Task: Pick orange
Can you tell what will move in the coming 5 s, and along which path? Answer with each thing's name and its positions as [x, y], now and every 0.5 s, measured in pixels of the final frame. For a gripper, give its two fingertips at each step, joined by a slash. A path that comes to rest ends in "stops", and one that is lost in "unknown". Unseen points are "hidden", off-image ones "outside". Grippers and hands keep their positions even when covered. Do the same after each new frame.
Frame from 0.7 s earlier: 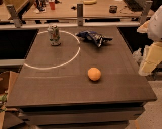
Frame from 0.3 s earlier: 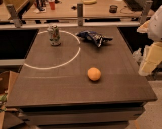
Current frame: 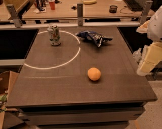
robot gripper: [140, 73]/[137, 30] [130, 77]/[134, 37] [117, 88]/[124, 46] [106, 98]/[115, 53] [104, 97]/[114, 55] [100, 96]/[111, 57] [97, 95]/[108, 59] [94, 93]/[107, 59] [92, 90]/[105, 57] [91, 87]/[103, 55] [89, 87]/[101, 56]

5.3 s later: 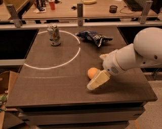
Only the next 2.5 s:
orange: [94, 74] [94, 74] [95, 72] [94, 71] [92, 66] [91, 61]
robot gripper: [89, 87]/[100, 56] [88, 83]/[96, 61] [88, 79]/[92, 66] [87, 77]/[91, 66] [85, 72]/[89, 60] [84, 67]/[88, 55]

